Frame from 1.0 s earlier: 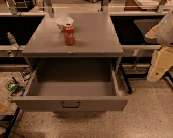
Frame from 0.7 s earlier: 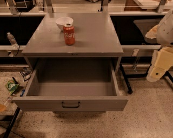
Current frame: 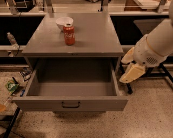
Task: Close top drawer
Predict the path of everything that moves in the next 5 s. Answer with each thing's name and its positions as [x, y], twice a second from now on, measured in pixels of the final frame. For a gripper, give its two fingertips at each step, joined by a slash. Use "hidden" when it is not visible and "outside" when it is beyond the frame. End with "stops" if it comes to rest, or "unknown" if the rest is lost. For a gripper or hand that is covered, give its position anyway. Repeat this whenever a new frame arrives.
gray top drawer: [72, 85] [72, 85] [72, 85] [72, 85] [72, 85] [72, 85] [72, 85] [72, 85] [72, 84] [73, 79] [73, 75]
robot gripper with yellow fingers: [122, 61]/[121, 81] [106, 81]/[106, 86] [98, 91]/[98, 93] [97, 90]/[97, 92] [98, 94]/[98, 95] [98, 100]/[98, 102] [97, 107]/[97, 109] [96, 110]/[96, 112] [97, 106]/[96, 108] [99, 98]/[99, 100] [99, 92]/[99, 94]

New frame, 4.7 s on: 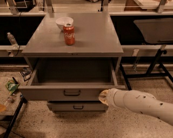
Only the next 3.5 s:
gray top drawer: [73, 78] [73, 73] [74, 70] [74, 67] stops
robot gripper with yellow fingers: [99, 96]/[99, 98] [100, 90]/[99, 92] [99, 86]/[99, 87] [99, 82]/[98, 84] [98, 82]/[97, 84] [96, 81]/[96, 83] [94, 76]/[94, 77] [92, 70]/[91, 72]

